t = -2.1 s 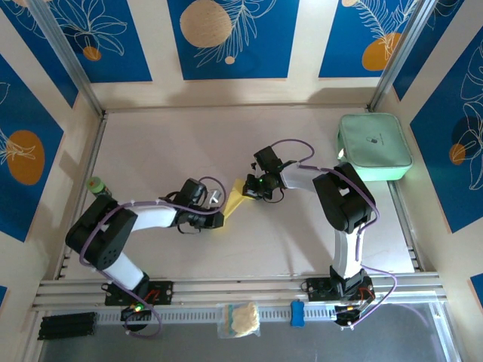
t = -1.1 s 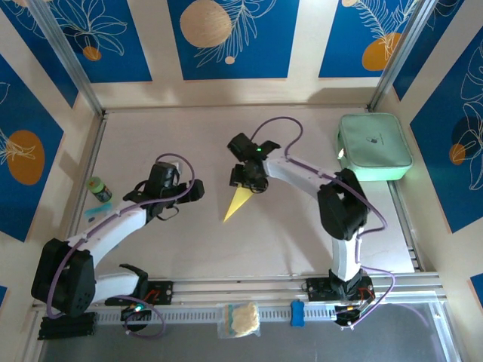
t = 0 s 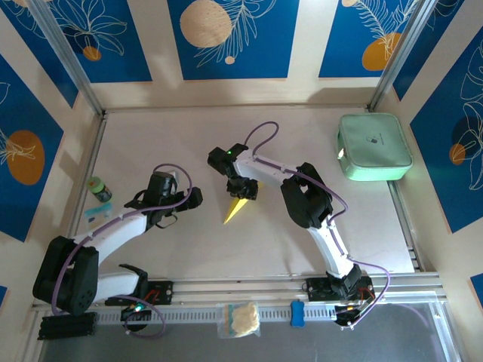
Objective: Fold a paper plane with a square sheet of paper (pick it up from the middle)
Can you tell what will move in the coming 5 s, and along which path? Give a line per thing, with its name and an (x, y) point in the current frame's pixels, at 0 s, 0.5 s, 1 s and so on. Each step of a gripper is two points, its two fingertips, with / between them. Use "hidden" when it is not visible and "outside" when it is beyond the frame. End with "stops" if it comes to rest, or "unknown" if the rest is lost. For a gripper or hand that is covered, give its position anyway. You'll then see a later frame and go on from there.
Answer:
yellow paper plane: (243, 197) (241, 198) (216, 196) (219, 201) (219, 202) (220, 202) stops
robot's left gripper: (174, 201)/(197, 195) (175, 202)/(197, 195) (177, 199)/(197, 191) (198, 202)/(206, 197) (208, 198)/(210, 196) (210, 196)/(210, 196) (210, 196)/(211, 196) (208, 195)/(208, 195) (198, 204)/(204, 200) (209, 212)/(215, 208) (215, 212)/(219, 210)
robot's right gripper: (245, 196)/(253, 197) (249, 194)/(250, 194) (225, 193)/(226, 193) (227, 198)/(227, 198) (227, 198)/(227, 198) (228, 196)/(231, 197) (230, 201)/(233, 201) (233, 201)/(234, 201) stops

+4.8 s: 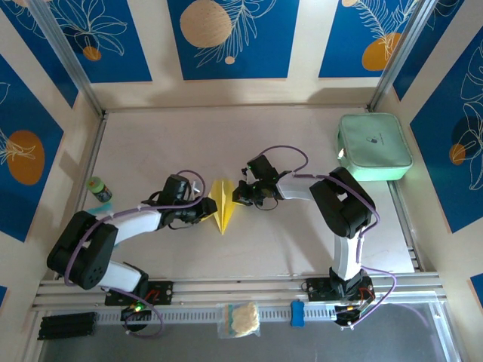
yellow paper plane: (223, 202) (224, 202) (225, 202) (225, 202) (225, 202) (225, 202) (225, 202) (225, 202) (225, 197) (227, 184) (228, 171)
robot's left gripper: (212, 213)/(218, 210) (219, 213)/(225, 210) (221, 215)/(230, 213) (222, 216)/(232, 214) (220, 215)/(229, 214) (219, 212)/(226, 211) (220, 213)/(224, 213) (220, 212)/(225, 212) (222, 211)/(225, 211) (222, 206)/(223, 206) (224, 178)/(225, 178)
robot's right gripper: (234, 200)/(234, 200) (234, 201)/(234, 201) (234, 201)/(234, 201) (235, 201)/(235, 201) (235, 201)/(235, 201) (234, 201)/(234, 201) (234, 201)/(235, 201) (235, 196)/(238, 197) (236, 196)/(237, 197) (240, 190)/(250, 192) (271, 183)/(287, 188)

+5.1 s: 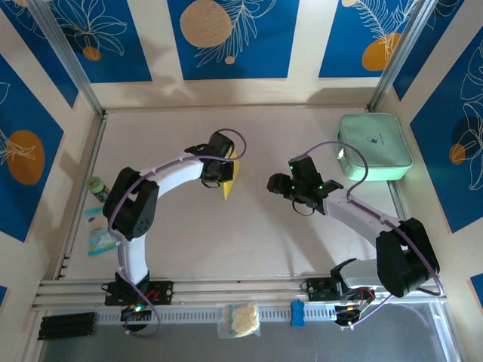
robot's left gripper: (225, 176)/(225, 176) (224, 178)/(228, 178) (223, 179)/(229, 179) (222, 179)/(231, 179) (222, 174)/(232, 174) (225, 172)/(232, 172) (224, 171)/(230, 171) (221, 173)/(229, 173) (220, 173)/(230, 173) (221, 171)/(232, 170) (219, 160)/(232, 158)

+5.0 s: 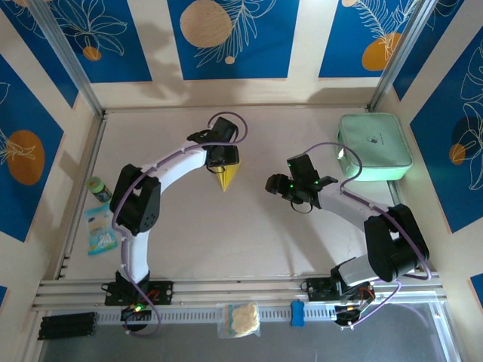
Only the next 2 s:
robot's left gripper: (219, 160)/(232, 158) (165, 153)/(192, 146) (120, 184)/(147, 177) (139, 177)/(165, 177) (142, 172)/(168, 172)
robot's right gripper: (271, 186)/(287, 192) (289, 158)/(316, 163) (314, 178)/(341, 181) (312, 168)/(337, 170) (308, 169)/(333, 169)

